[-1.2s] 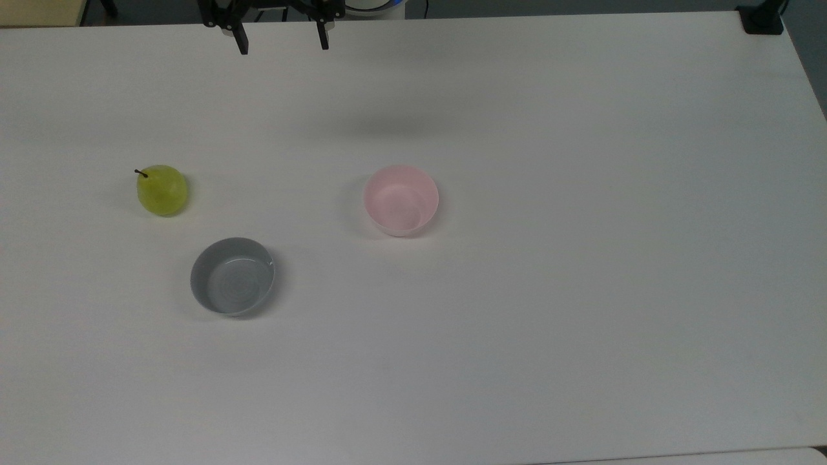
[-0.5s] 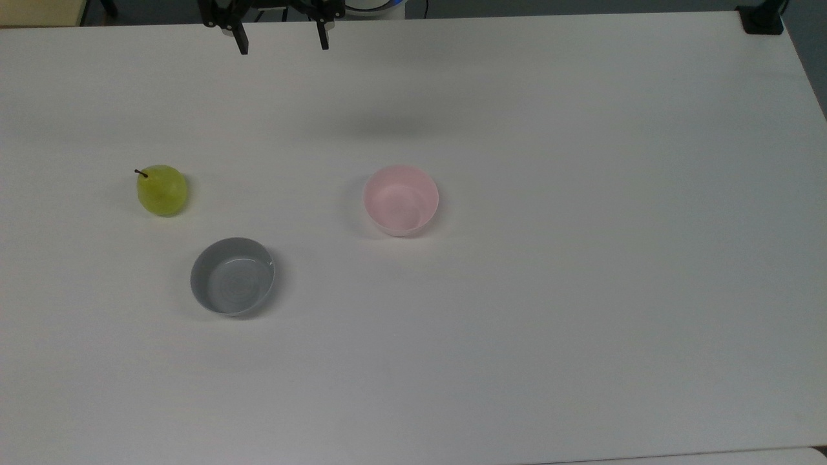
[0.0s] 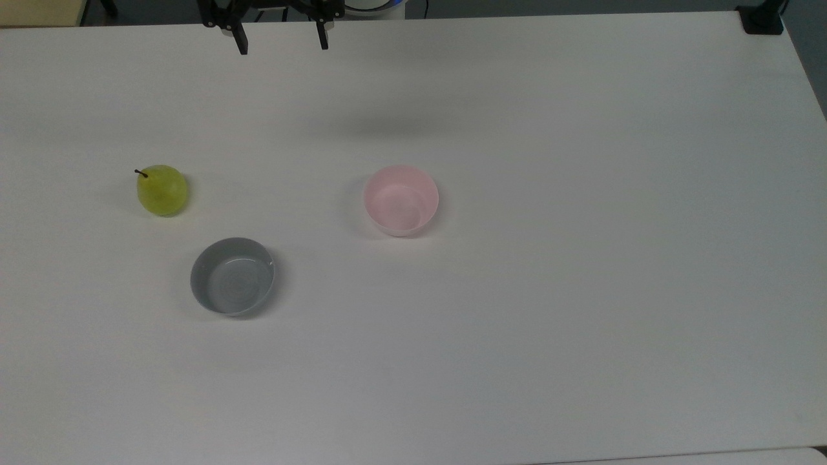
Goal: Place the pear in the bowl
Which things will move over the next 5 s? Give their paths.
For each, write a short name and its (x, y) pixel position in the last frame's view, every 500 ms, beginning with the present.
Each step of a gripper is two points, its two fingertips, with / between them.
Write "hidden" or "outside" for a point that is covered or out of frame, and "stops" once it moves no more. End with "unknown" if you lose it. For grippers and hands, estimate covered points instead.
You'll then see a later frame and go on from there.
green pear: (163, 191) (163, 191) (163, 191) (163, 191) (163, 191) (163, 191) (162, 192) (163, 183) (194, 148) (262, 107) (346, 124)
gripper: (248, 60)/(322, 58) (193, 56)/(268, 46) (126, 77)/(198, 73) (122, 143)/(187, 142) (124, 177)/(185, 177) (131, 194)/(190, 193) (142, 202)/(183, 202) (144, 201)/(185, 203) (151, 154)/(195, 154) (245, 117)/(294, 114) (321, 142)/(369, 141)

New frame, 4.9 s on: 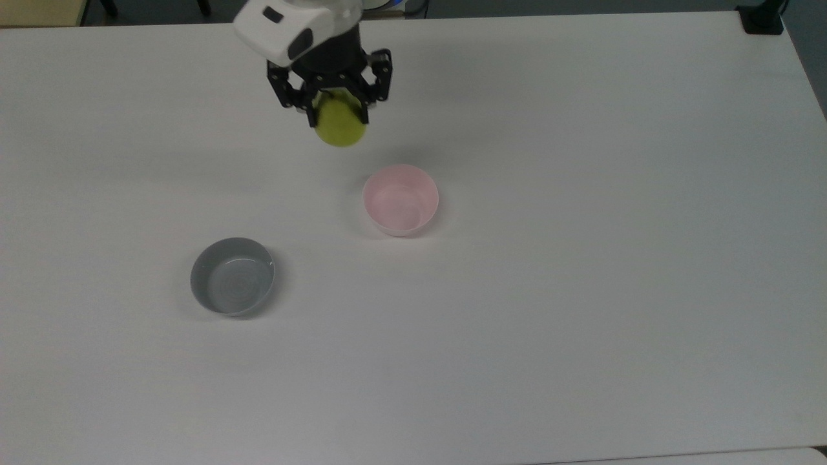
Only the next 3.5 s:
green pear: (340, 118) (395, 177) (407, 199) (404, 204) stops
gripper: (314, 135)/(362, 134) (377, 202)/(420, 202) (390, 225)/(432, 225) (386, 228)/(428, 227) (375, 222)/(434, 224) (342, 168)/(407, 175) (284, 84)/(354, 99) (242, 55)/(313, 56)

